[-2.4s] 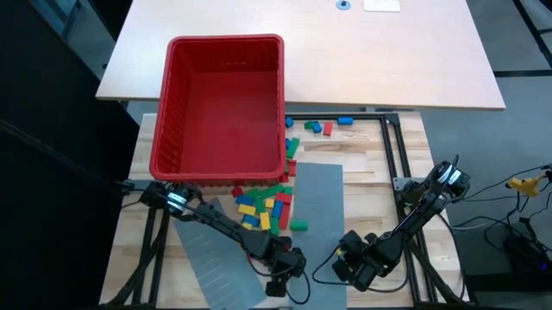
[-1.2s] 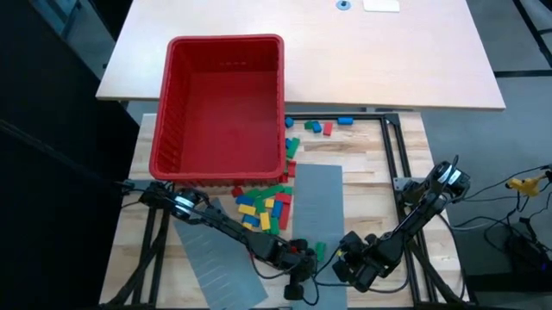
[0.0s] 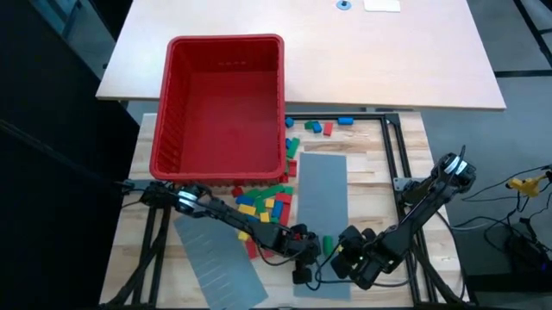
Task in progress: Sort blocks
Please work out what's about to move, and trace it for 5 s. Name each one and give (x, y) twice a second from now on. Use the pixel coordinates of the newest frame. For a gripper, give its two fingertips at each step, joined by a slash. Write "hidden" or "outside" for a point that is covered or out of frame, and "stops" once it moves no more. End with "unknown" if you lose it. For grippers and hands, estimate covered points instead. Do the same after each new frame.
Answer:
long gray slotted divider: (323, 224) (324, 223) (324, 223) (323, 223) (322, 224) (322, 224) (322, 224) (322, 225) (326, 229) (329, 234) (331, 237)
green cylinder block: (328, 245) (329, 245) hidden hidden hidden (376, 214) (382, 204) (387, 195) stops
left gripper: (310, 244)/(303, 229) (313, 245)/(309, 231) (306, 243)/(300, 228) (304, 248)/(300, 233) (302, 253)/(299, 237) (299, 256)/(297, 240) (293, 250)/(289, 234) (289, 247)/(284, 231) (291, 250)/(287, 235) (294, 254)/(290, 239) (296, 257)/(294, 244)
right gripper: (341, 254)/(344, 240) (329, 250)/(334, 236) (323, 252)/(329, 241) (331, 251)/(337, 239) (338, 250)/(345, 237) (343, 250)/(350, 236) (336, 249)/(343, 235) (332, 249)/(337, 236) (335, 256)/(340, 243) (338, 262)/(343, 249) (340, 267)/(345, 254)

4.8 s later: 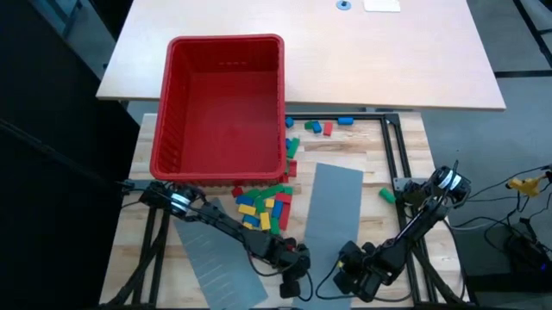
long gray slotted divider: (331, 237) (332, 238) (329, 241) (323, 246) (323, 246) (323, 246) (323, 246) (323, 246) (326, 245) (330, 244) (336, 246)
left gripper: (295, 256)/(292, 242) (298, 258)/(297, 247) (300, 260)/(300, 251) (298, 263)/(298, 254) (298, 263)/(298, 254) (298, 263)/(298, 254) (298, 263)/(298, 254) (298, 263)/(298, 254) (300, 263)/(300, 255) stops
right gripper: (340, 266)/(345, 253) (340, 268)/(346, 255) (339, 270)/(345, 257) (338, 273)/(343, 260) (349, 282)/(354, 267) (357, 297)/(362, 280) (352, 306)/(356, 290) (349, 307)/(353, 292) (349, 308)/(354, 293) (350, 308)/(355, 294) (350, 308)/(354, 297)

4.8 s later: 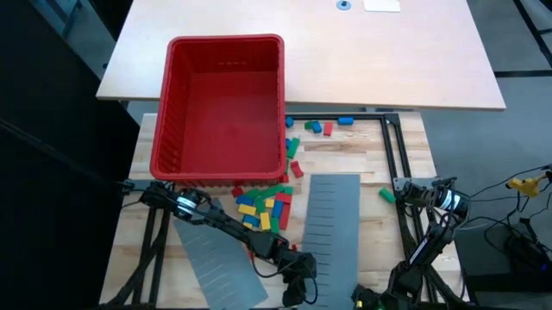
long gray slotted divider: (332, 244) (334, 245) (331, 244) (315, 236) (313, 232) (312, 232) (312, 232) (313, 233) (323, 237) (331, 240) (331, 240)
left gripper: (302, 263)/(302, 256) (304, 265)/(304, 257) (304, 267)/(304, 259) (309, 268)/(309, 260) (309, 266)/(309, 258) (304, 257)/(305, 248) (299, 244)/(302, 234) (297, 246)/(302, 237) (300, 247)/(305, 239) (303, 248)/(308, 241) (303, 250)/(308, 243)
right gripper: (351, 308)/(355, 294) (349, 308)/(353, 297) (347, 308)/(351, 298) (341, 308)/(348, 292) (333, 308)/(343, 290) (332, 308)/(342, 289) (332, 308)/(341, 289) (329, 308)/(340, 288) (324, 308)/(336, 285) (323, 307)/(336, 284) (340, 307)/(350, 286)

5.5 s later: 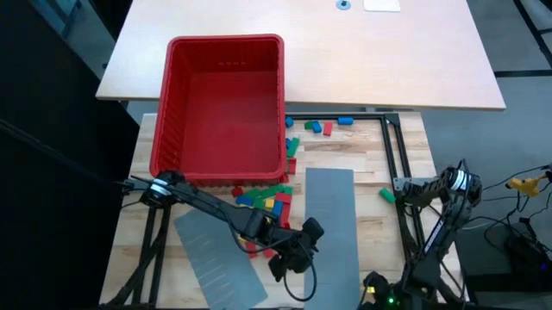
left gripper: (303, 252)/(308, 245) (303, 252)/(308, 245) (302, 252)/(308, 245) (302, 252)/(307, 245) (298, 253)/(304, 246) (295, 253)/(300, 246) (288, 255)/(293, 248) (289, 254)/(294, 247) (293, 256)/(297, 249) (298, 259)/(301, 252) (301, 261)/(304, 254)
right gripper: (357, 308)/(365, 288) (352, 308)/(359, 291) (350, 308)/(357, 293) (349, 308)/(356, 294) (347, 308)/(354, 292) (344, 308)/(353, 290) stops

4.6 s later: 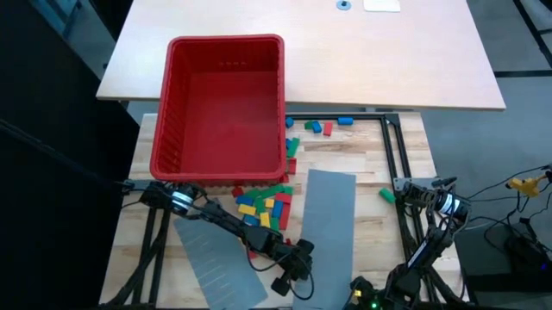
long gray slotted divider: (326, 241) (328, 243) (328, 243) (327, 243) (333, 229) (337, 212) (349, 190) (376, 162) (400, 141) (414, 130) (407, 128)
left gripper: (298, 260)/(302, 253) (301, 261)/(305, 254) (303, 262)/(306, 255) (304, 263)/(308, 257) (313, 272)/(314, 254) (314, 260)/(316, 243) (309, 243)/(312, 226) (298, 227)/(299, 208) (285, 220)/(287, 201) (272, 211)/(276, 193) (272, 211)/(276, 193)
right gripper: (342, 308)/(352, 290) (340, 308)/(350, 290) (334, 308)/(345, 290) (326, 308)/(339, 289) (332, 304)/(339, 295) (339, 293)/(344, 289) (340, 276)/(345, 276) (334, 251)/(338, 253) (329, 230)/(334, 235) (328, 220)/(332, 225) (321, 219)/(325, 223)

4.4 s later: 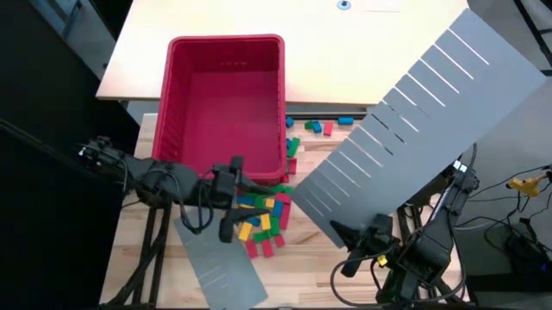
long gray slotted divider: (415, 131) (409, 128) (402, 126) (396, 123) (403, 113) (402, 109) (402, 109) (393, 106) (389, 104) (390, 102) (356, 112)
left gripper: (272, 211)/(276, 193) (272, 211)/(276, 193) (273, 210)/(277, 192) (273, 210)/(277, 192) (267, 205)/(270, 188) (269, 207)/(273, 189) (279, 195)/(273, 179) (281, 193)/(272, 180) (282, 190)/(272, 180) (283, 188)/(272, 180) (266, 174)/(258, 169)
right gripper: (329, 220)/(333, 225) (323, 219)/(326, 224) (316, 218)/(319, 222) (309, 217)/(312, 221) (312, 212)/(316, 216) (310, 208)/(313, 212) (310, 208)/(313, 212) (307, 205)/(310, 209) (304, 202)/(308, 207) (302, 199)/(308, 203) (303, 198)/(316, 195)

